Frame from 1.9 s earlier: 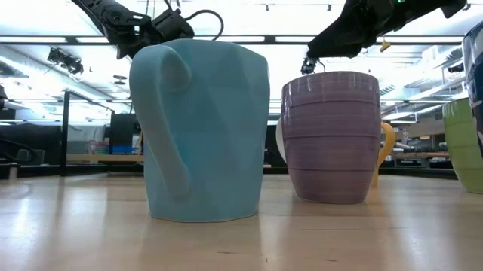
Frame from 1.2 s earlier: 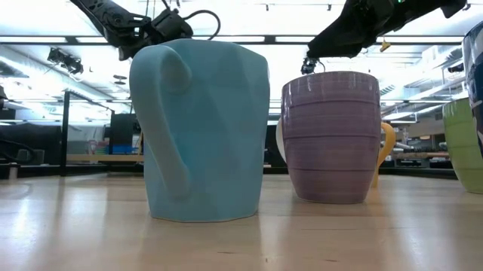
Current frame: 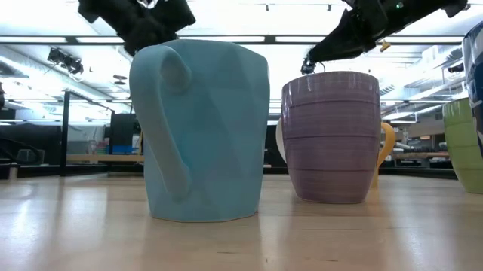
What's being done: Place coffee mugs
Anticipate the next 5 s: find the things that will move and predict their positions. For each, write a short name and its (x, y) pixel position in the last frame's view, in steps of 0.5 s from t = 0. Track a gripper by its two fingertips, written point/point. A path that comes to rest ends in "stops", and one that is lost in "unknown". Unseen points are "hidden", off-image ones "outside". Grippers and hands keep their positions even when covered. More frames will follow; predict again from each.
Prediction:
light blue faceted mug: (200, 130) (200, 130) (200, 130) (200, 130) (200, 130) (199, 130) (195, 130) (174, 135) (149, 140) (136, 143) (141, 144)
robot's left gripper: (203, 87)/(200, 85) (208, 63)/(206, 54) (187, 54)/(179, 38) (200, 67)/(194, 39) (210, 82)/(204, 51) (208, 97)/(203, 75) (200, 115)/(196, 104) (179, 118)/(179, 117) (172, 125)/(170, 125) (181, 125)/(177, 126) (182, 122)/(175, 123)
robot's right gripper: (309, 55)/(310, 59) (317, 64)/(317, 70) (309, 58)/(312, 64) (304, 58)/(307, 65) (305, 61)/(308, 66) (304, 59)/(307, 65) (303, 56)/(306, 62) stops

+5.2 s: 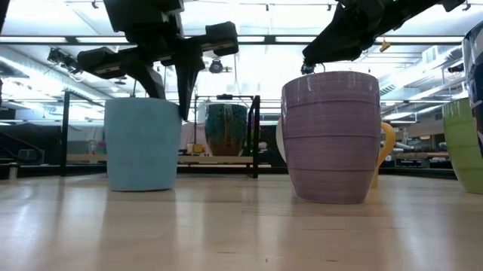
light blue faceted mug: (143, 144) (140, 144) (138, 144) (137, 145) (137, 145) (137, 145) (136, 145) (152, 145) (140, 103) (150, 92) (165, 104)
robot's left gripper: (185, 120)/(169, 123) (184, 121)/(156, 125) (205, 54)/(182, 52) (184, 63)/(192, 50) (170, 79)/(177, 70) (155, 107)/(161, 103) (159, 122)/(165, 119) (152, 132)/(152, 132) (117, 91)/(115, 91) (126, 83)/(125, 84) (157, 99)/(156, 99)
robot's right gripper: (303, 55)/(305, 62) (303, 54)/(305, 61) (303, 54)/(305, 61) (304, 54)/(304, 60) (303, 52)/(303, 58) (303, 51)/(303, 57) (302, 50)/(302, 57) (302, 50)/(302, 57) (303, 52)/(303, 58) (302, 50)/(303, 57) (304, 44)/(304, 54)

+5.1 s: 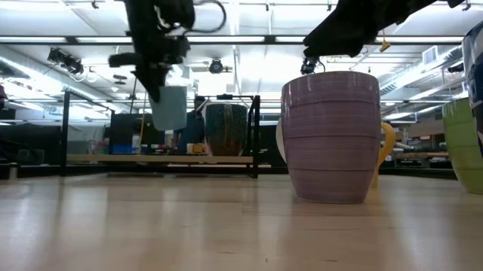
light blue faceted mug: (168, 108) (180, 119) (190, 129) (190, 132) (189, 135) stops
robot's left gripper: (160, 102)/(159, 103) (177, 120)/(176, 120) (185, 124)/(185, 124) (186, 124)/(186, 124) (185, 129)/(184, 130) (186, 130)/(185, 130) (186, 130)/(185, 130) (187, 130)/(186, 130) (190, 127)/(186, 128) (194, 125)/(190, 126) (198, 120)/(194, 121)

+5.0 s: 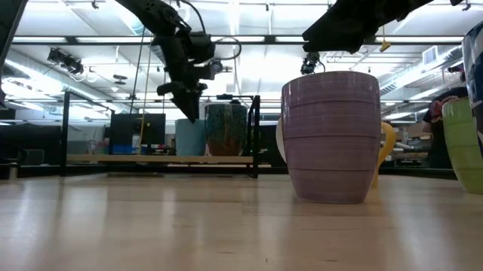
robot's left gripper: (198, 120)/(194, 121) (200, 92)/(199, 92) (214, 68)/(213, 66) (242, 47)/(241, 43) (285, 71)/(287, 67) (297, 107)/(303, 102) (316, 93)/(323, 88) (324, 114)/(333, 108) (325, 126)/(337, 120) (329, 136)/(334, 134) (329, 133)/(331, 132)
robot's right gripper: (303, 39)/(304, 49) (304, 35)/(305, 45) (316, 53)/(315, 59) (337, 71)/(335, 75) (384, 87)/(381, 91) (390, 90)/(387, 93) (393, 74)/(389, 79) (391, 65)/(387, 70) (389, 62)/(386, 67) stops

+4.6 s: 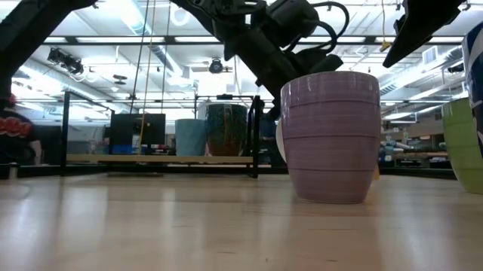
yellow mug: (347, 147) hidden (260, 93) (199, 102) (166, 104) (175, 115) (181, 129) (184, 133) stops
robot's left gripper: (330, 136)/(332, 135) (324, 125)/(326, 125) (262, 89)/(263, 88) (206, 95)/(206, 94) (168, 97)/(169, 96) (178, 109)/(178, 109) (180, 127)/(181, 127) (181, 127)/(182, 126) (181, 127)/(184, 126) (178, 128)/(182, 126) (179, 98)/(183, 95)
robot's right gripper: (389, 61)/(385, 67) (389, 61)/(385, 67) (386, 59)/(382, 65) (382, 56)/(377, 62) (373, 50)/(369, 57) (371, 48)/(366, 55) stops

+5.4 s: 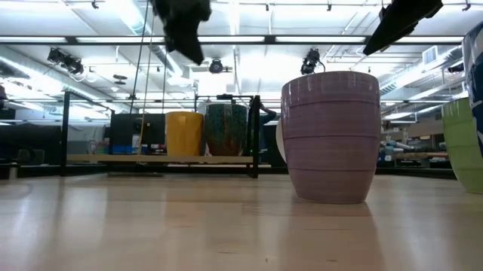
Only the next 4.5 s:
purple ribbed mug: (330, 137) (330, 137) (330, 137) (330, 137) (330, 137) (329, 137) (329, 137) (291, 130) (230, 118) (155, 102)
robot's left gripper: (202, 64)/(204, 60) (219, 62)/(218, 56) (257, 54)/(252, 47) (299, 44)/(294, 34) (336, 26)/(339, 8) (333, 66)/(337, 52) (320, 84)/(321, 77) (316, 99)/(315, 97) (262, 98)/(261, 97) (124, 73)/(121, 73)

